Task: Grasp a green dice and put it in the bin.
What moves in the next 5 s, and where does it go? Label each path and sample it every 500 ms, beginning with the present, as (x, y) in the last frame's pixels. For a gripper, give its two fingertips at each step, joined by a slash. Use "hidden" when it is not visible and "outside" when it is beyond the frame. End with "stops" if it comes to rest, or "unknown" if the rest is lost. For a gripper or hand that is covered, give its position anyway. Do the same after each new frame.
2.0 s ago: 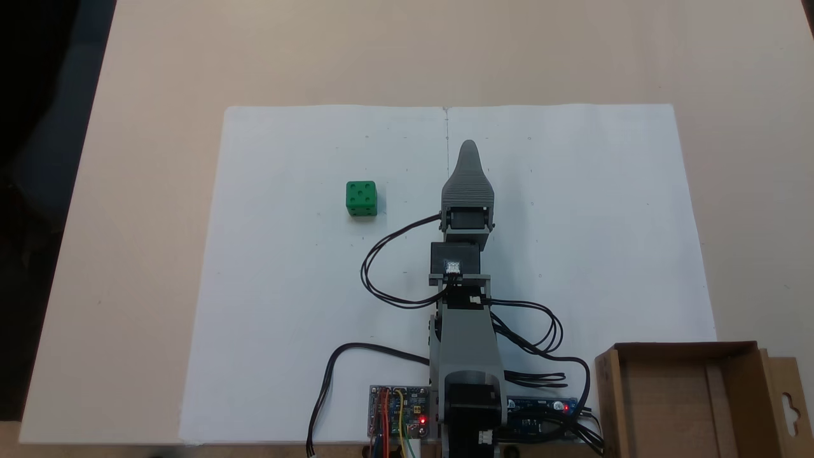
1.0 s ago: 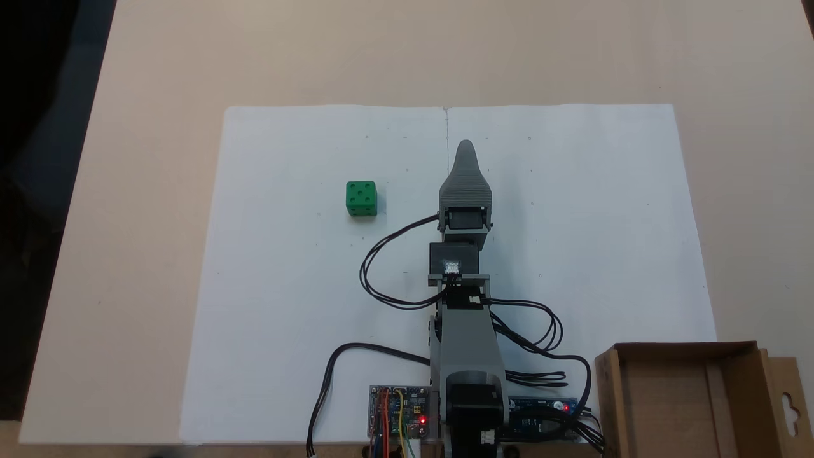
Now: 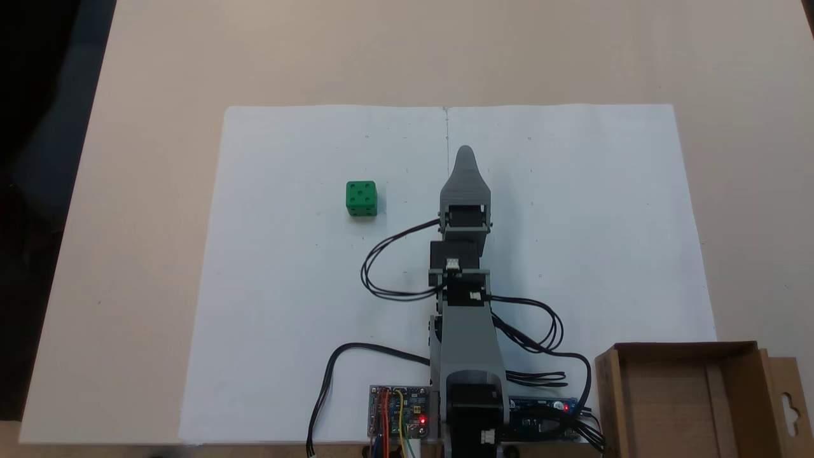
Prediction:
gripper: (466, 148)/(458, 172) (463, 134)/(456, 172) (464, 142)/(451, 184) (455, 144)/(438, 184) (410, 138)/(399, 181) (395, 151)/(388, 192) (397, 157)/(385, 196) (377, 153)/(367, 191) (362, 161)/(356, 200) (366, 170)/(359, 208) (365, 175)/(359, 212)

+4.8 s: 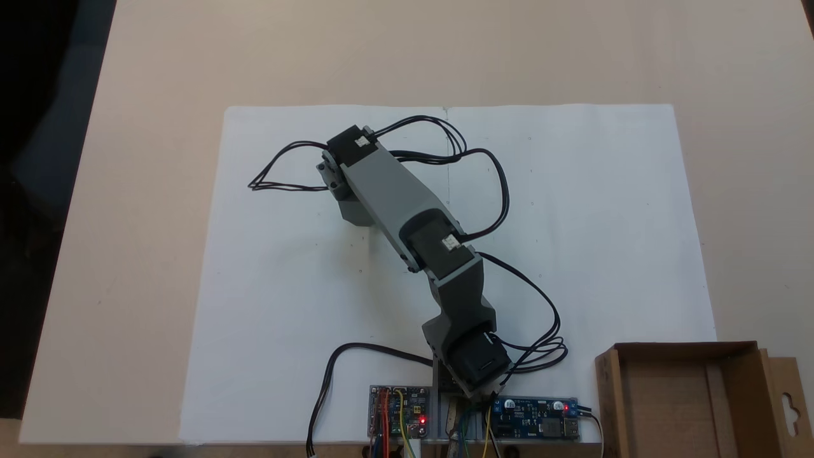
gripper: (366, 174)/(360, 211) (365, 176)/(358, 213) (365, 178)/(359, 214) (367, 181)/(360, 216) (365, 188)/(359, 216) (364, 197)/(359, 216) (385, 169)/(377, 188) (500, 124)/(483, 141) (611, 139)/(587, 152) (705, 240)/(675, 247) (728, 344)/(695, 346)

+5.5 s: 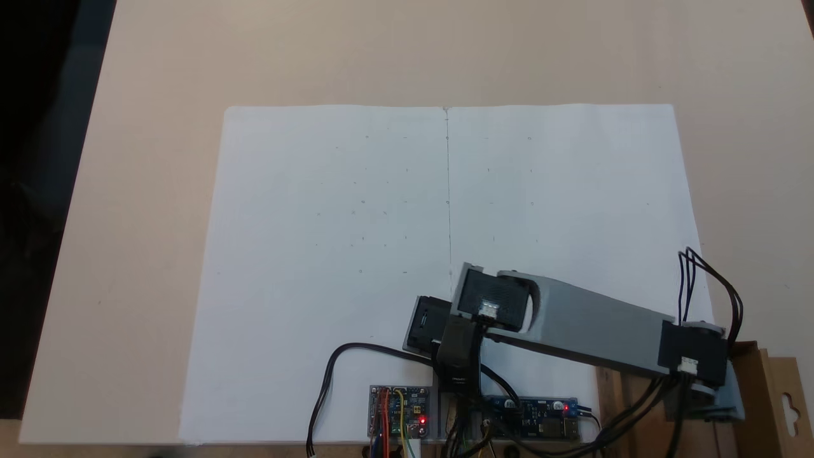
gripper: (738, 404)/(705, 404) (759, 407)/(703, 407) (767, 383)/(711, 387) (761, 261)/(707, 281) (661, 143)/(626, 181) (533, 123)/(519, 166) (469, 155)/(465, 196) (467, 176)/(463, 213) (464, 160)/(461, 190) (465, 153)/(462, 178) (465, 153)/(462, 178)

